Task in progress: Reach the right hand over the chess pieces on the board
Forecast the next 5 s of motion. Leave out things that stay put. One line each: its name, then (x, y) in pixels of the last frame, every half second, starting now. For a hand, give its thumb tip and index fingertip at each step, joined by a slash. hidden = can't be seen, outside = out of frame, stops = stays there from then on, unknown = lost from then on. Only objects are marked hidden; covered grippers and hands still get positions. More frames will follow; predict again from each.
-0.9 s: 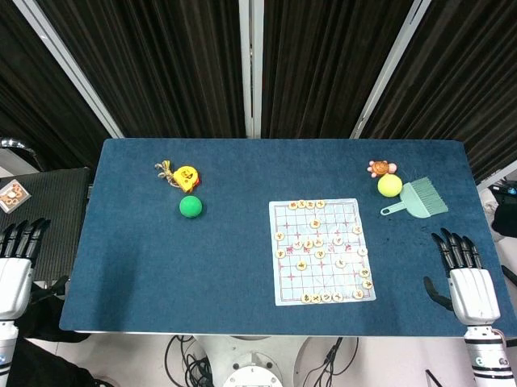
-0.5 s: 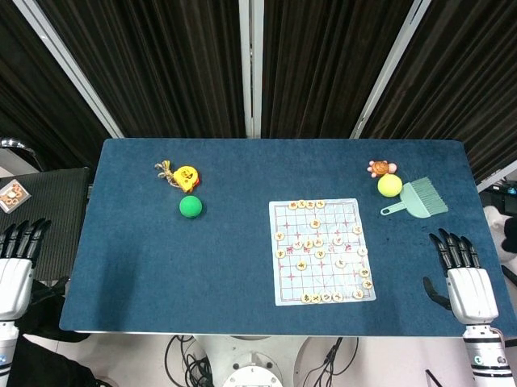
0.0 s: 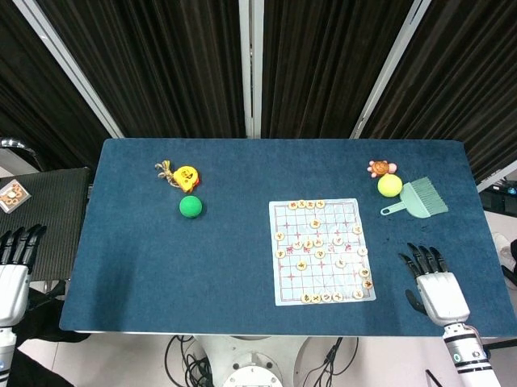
round wooden chess piece: (368, 284) (368, 284) (368, 284) (368, 284) (368, 284) (368, 284) (365, 279) (340, 278) (316, 280) (315, 285) (313, 286)
left robot hand: (64, 281)/(45, 226) (63, 282)/(46, 229) (63, 282)/(45, 232) (63, 281)/(44, 232) (63, 281)/(42, 233) (63, 281)/(41, 233) (62, 281)/(39, 234) (59, 287)/(35, 234) (53, 289)/(31, 235) stops
right robot hand: (407, 290)/(399, 254) (395, 294)/(378, 262) (383, 295)/(363, 268) (373, 293)/(357, 273) (372, 291)/(360, 276) (372, 290)/(362, 278) (368, 284)/(359, 274) (343, 282)/(333, 272) (319, 285)/(308, 274) (318, 289)/(306, 279) (317, 291)/(304, 278)

